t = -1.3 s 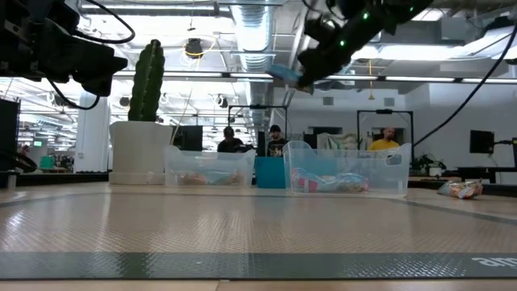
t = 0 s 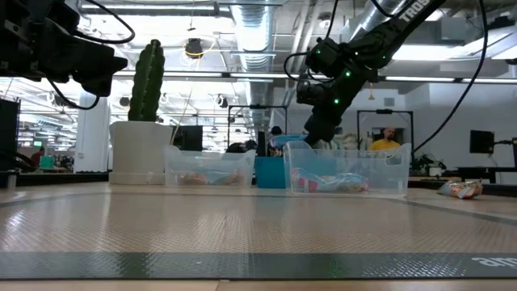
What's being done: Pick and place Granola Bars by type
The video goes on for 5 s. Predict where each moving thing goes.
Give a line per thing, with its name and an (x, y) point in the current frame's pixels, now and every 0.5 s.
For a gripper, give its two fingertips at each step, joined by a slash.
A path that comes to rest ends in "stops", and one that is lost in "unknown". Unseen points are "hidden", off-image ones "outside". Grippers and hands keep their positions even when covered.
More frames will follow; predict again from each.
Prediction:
robot's right gripper: (306, 141)/(307, 139) (306, 142)/(308, 137) (315, 123)/(318, 118) (393, 106)/(400, 109) (456, 118)/(469, 116) (437, 175)/(460, 172) (440, 180)/(460, 176) (444, 171)/(464, 167) (442, 180)/(461, 177) (433, 161)/(450, 159) (454, 161)/(460, 160)

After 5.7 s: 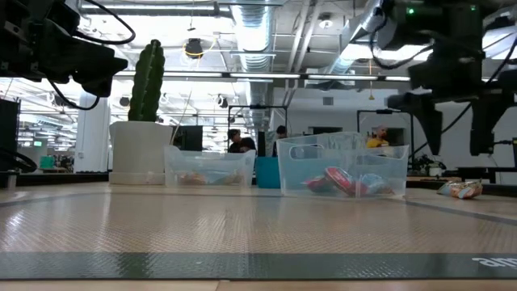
orange and blue granola bar: (460, 189) (460, 189) (460, 189) (460, 189) (460, 189) (460, 188) (453, 174) (414, 136) (353, 93) (258, 63) (245, 67)
clear plastic bin: (343, 167) (343, 167) (343, 167) (343, 166) (346, 163) (349, 157) (338, 164) stops
robot's right gripper: (472, 154)/(435, 153) (482, 155)/(445, 154) (478, 169)/(442, 170) (490, 183)/(451, 183) (478, 189)/(449, 188) (467, 195)/(452, 194) (458, 182)/(445, 180) (441, 151)/(430, 148) (346, 91)/(341, 88) (242, 59)/(243, 55) (224, 53)/(226, 48)

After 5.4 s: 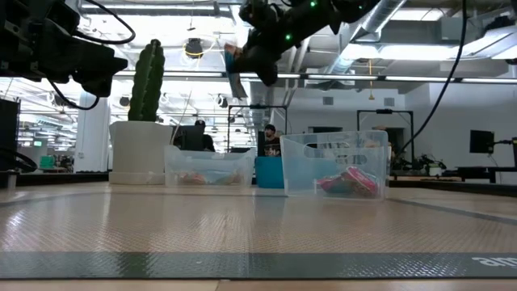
orange and blue granola bar: (234, 70) (222, 73) (209, 95) (211, 119) (213, 145) (215, 175) stops
robot's right gripper: (230, 68)/(231, 63) (219, 75)/(219, 71) (204, 94)/(206, 90) (206, 109)/(207, 105) (209, 114)/(212, 104) (233, 95)/(235, 91) (320, 81)/(326, 82) (347, 78)/(349, 79) (365, 93)/(368, 91) (435, 104)/(447, 98) (515, 143)/outside

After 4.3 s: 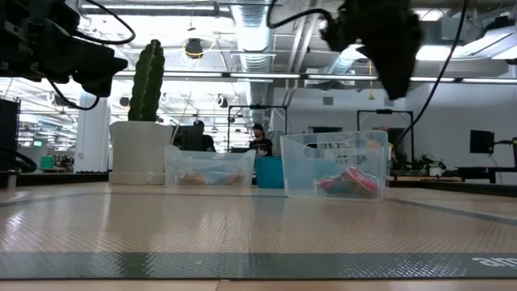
pink granola bar: hidden hidden hidden hidden hidden hidden hidden (454, 133) (416, 110) (384, 105) (355, 113)
robot's right gripper: (395, 99)/(403, 96) (489, 123)/(507, 111) outside outside outside outside outside (468, 157)/(475, 156) (396, 102)/(402, 103) (381, 99)/(387, 101) (342, 114)/(348, 116)

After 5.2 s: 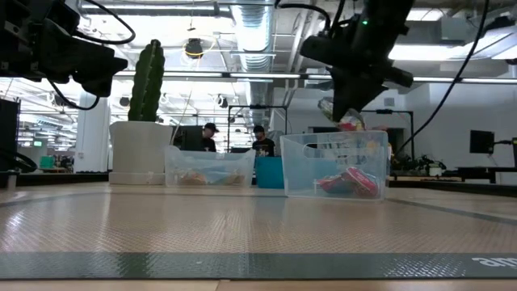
pink granola bar: (342, 116) (340, 147) (337, 171) stops
dark purple granola bar: hidden hidden hidden hidden hidden hidden hidden hidden hidden (506, 184) (463, 175)
robot's right gripper: (336, 119)/(341, 120) (338, 122)/(343, 122) (338, 123)/(352, 124) (431, 124)/(447, 119) outside outside outside outside outside outside (459, 177)/(461, 177)

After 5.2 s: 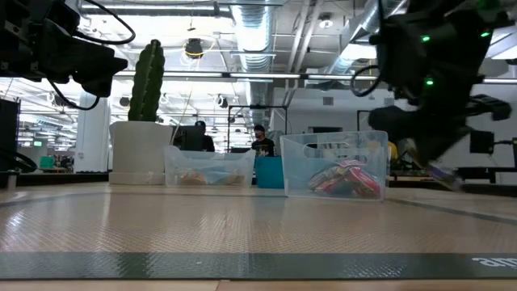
dark purple granola bar: (435, 168) (389, 139) (360, 119) (329, 116) (297, 125) hidden hidden hidden hidden hidden hidden
robot's right gripper: (422, 163)/(424, 162) (382, 128)/(385, 128) (355, 108)/(356, 108) (325, 104)/(326, 103) (291, 121)/(291, 120) (290, 134)/(290, 131) (300, 135)/(303, 126) (343, 105)/(351, 97) (398, 99)/(412, 93) outside outside

